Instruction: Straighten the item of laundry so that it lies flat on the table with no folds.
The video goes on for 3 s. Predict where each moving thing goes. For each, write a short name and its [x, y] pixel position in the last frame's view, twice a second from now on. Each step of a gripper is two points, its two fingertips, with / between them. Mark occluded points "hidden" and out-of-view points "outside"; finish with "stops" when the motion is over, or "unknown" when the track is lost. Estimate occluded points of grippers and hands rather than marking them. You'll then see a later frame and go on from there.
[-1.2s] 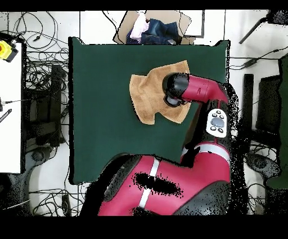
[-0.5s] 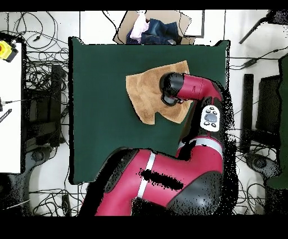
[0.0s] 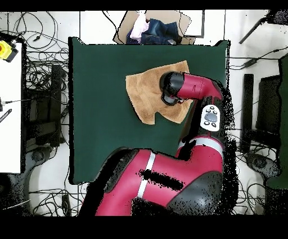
gripper: [172, 97]/[179, 100] [171, 99]/[178, 102] [170, 101]/[177, 104] [169, 104]/[176, 108] [169, 103]/[176, 106] [171, 96]/[178, 99] [172, 92]/[179, 95]

